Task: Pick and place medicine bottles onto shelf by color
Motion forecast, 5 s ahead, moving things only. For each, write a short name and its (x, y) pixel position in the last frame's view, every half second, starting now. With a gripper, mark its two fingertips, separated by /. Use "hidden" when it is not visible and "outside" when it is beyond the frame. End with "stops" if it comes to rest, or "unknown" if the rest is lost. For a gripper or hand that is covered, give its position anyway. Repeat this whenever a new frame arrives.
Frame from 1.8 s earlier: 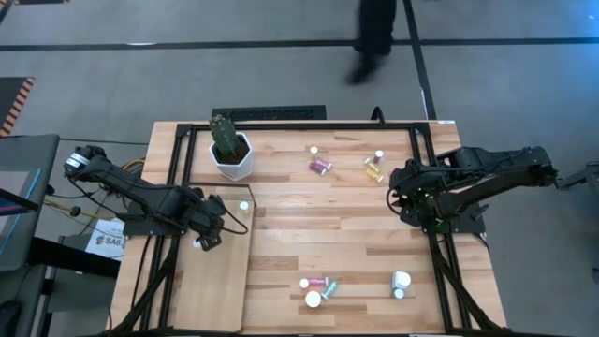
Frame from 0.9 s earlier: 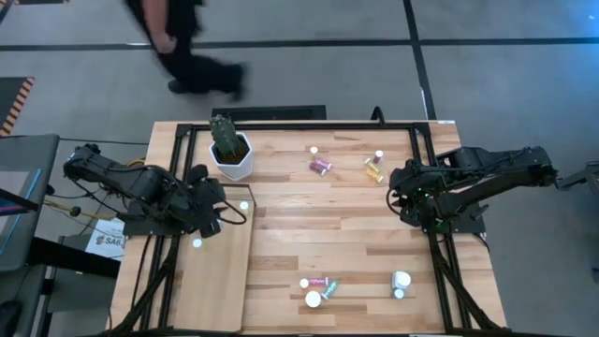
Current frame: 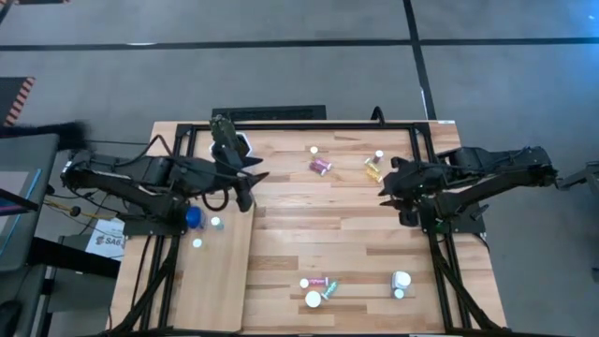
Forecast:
light pink medicine bottle: (323, 163) (323, 163) (323, 163) hidden hidden hidden hidden hidden (328, 167) (338, 169) (354, 185)
robot's left gripper: (264, 160)/(269, 171) (267, 155)/(273, 166) (270, 152)/(275, 164) (271, 151)/(276, 164) (271, 151)/(276, 164) (271, 154)/(275, 166) (271, 154)/(275, 166) (271, 154)/(275, 166) (271, 154)/(275, 166) (277, 153)/(282, 166) (310, 172)/(313, 185)
robot's right gripper: (378, 205)/(377, 195) (361, 141)/(367, 134) (330, 139)/(336, 133) (315, 142)/(321, 134) (320, 161)/(327, 155) (322, 163)/(328, 157) (325, 165)/(330, 158) (325, 172)/(329, 166) (330, 172)/(334, 168) (340, 175)/(343, 171) (356, 195)/(357, 191)

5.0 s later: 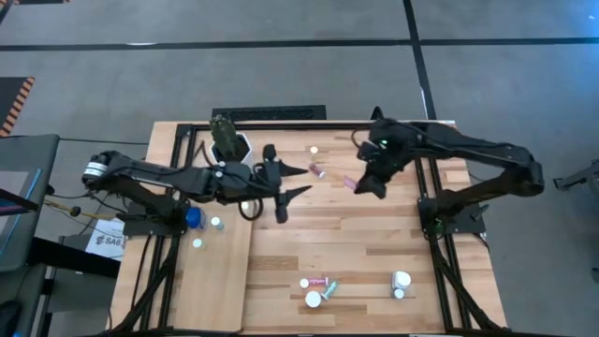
light pink medicine bottle: (354, 185) (354, 210) (341, 222) (331, 220) (325, 219) (325, 220) (319, 202) (314, 184) (309, 170) (308, 174) (308, 178)
robot's left gripper: (310, 172)/(313, 185) (325, 191)/(325, 206) (327, 193)/(325, 214) (327, 202)/(322, 223) (326, 207)/(323, 221) (324, 215)/(322, 222) (324, 215)/(323, 221) (320, 185)/(319, 193) (300, 161)/(297, 168) (303, 170)/(300, 176) (306, 176)/(302, 182)
robot's right gripper: (356, 195)/(357, 191) (357, 220)/(356, 217) (347, 231)/(346, 229) (335, 228)/(334, 226) (331, 226)/(329, 224) (331, 225)/(329, 223) (341, 211)/(335, 207) (360, 175)/(352, 158) (342, 172)/(340, 145) (315, 177)/(311, 149) (316, 193)/(308, 167)

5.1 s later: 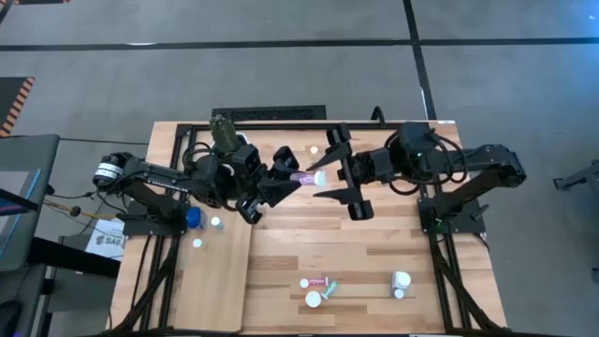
light pink medicine bottle: (308, 179) (309, 181) (322, 187) (345, 201) (336, 201) (334, 198) (337, 213) (328, 220) (323, 219) (324, 218) (327, 217)
robot's left gripper: (306, 177)/(302, 182) (308, 179)/(305, 184) (315, 180)/(309, 189) (326, 186)/(327, 199) (325, 192)/(325, 205) (324, 191)/(325, 208) (326, 197)/(323, 216) (326, 201)/(322, 220) (325, 206)/(320, 224) (323, 211)/(320, 223) (323, 214)/(321, 221)
robot's right gripper: (316, 195)/(308, 170) (314, 190)/(309, 176) (332, 192)/(326, 180) (345, 205)/(342, 198) (333, 206)/(332, 199) (329, 198)/(329, 191) (337, 219)/(335, 213) (321, 221)/(319, 217) stops

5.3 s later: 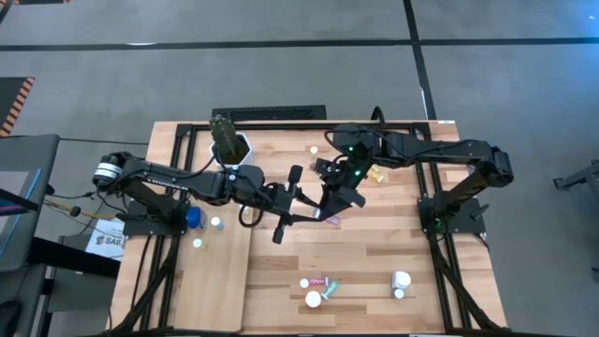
robot's left gripper: (324, 212)/(322, 220) (325, 209)/(324, 217) (290, 226)/(291, 231) (221, 244)/(224, 249) (213, 237)/(218, 241) (212, 236)/(218, 239) (210, 234)/(216, 237) (212, 234)/(217, 237) (212, 236)/(218, 239) (208, 236)/(218, 241) (203, 231)/(213, 237)
robot's right gripper: (321, 218)/(316, 214) (349, 186)/(342, 179) (387, 173)/(386, 161) (393, 173)/(395, 161) (390, 179)/(392, 166) (386, 182)/(389, 170) stops

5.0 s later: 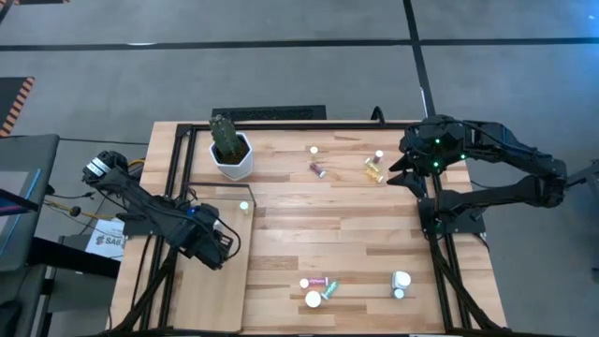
dark pink medicine bottle: (378, 157) (378, 157) (378, 157) (378, 157) (378, 157) (378, 157) (378, 157) hidden hidden hidden (362, 166)
robot's left gripper: (202, 231)/(213, 236) (221, 222)/(232, 226) (255, 196)/(265, 201) (266, 179)/(275, 186) (265, 163)/(274, 170) (265, 159)/(274, 166) (265, 159)/(274, 166) (265, 159)/(274, 166) (273, 154)/(281, 161) (307, 165)/(312, 175) (334, 166)/(340, 178)
robot's right gripper: (386, 183)/(389, 171) (385, 168)/(391, 155) (385, 154)/(395, 144) (378, 147)/(389, 139) (374, 156)/(385, 149) (370, 155)/(381, 149) (371, 160)/(381, 154) (375, 161)/(380, 157) (377, 159)/(383, 154) (368, 156)/(372, 150) (362, 174)/(364, 166)

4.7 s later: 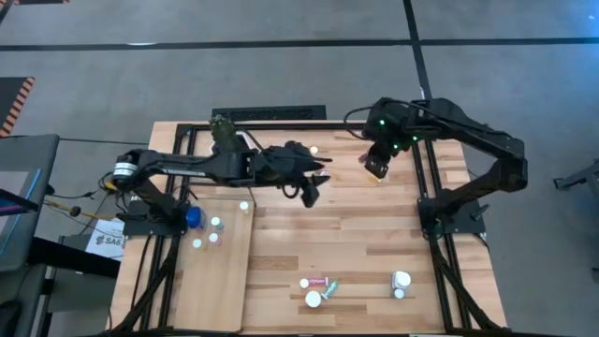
dark pink medicine bottle: (367, 156) (359, 172) (347, 179) (348, 178) (348, 177) (351, 173) (352, 161) (347, 155) (344, 159) stops
robot's left gripper: (325, 167)/(330, 177) (340, 171)/(345, 187) (342, 169)/(347, 187) (345, 179)/(347, 190) (346, 182)/(346, 187) (353, 179)/(354, 184) (359, 165)/(359, 170) (355, 152)/(355, 158) (353, 156)/(353, 163) stops
robot's right gripper: (366, 163)/(369, 156) (358, 176)/(360, 168) (346, 183)/(348, 175) (344, 186)/(345, 177) (346, 186)/(347, 177) (351, 179)/(351, 165) (364, 163)/(362, 144) (358, 166)/(353, 145) (341, 173)/(336, 151) (339, 172)/(335, 153) (339, 167)/(337, 159)

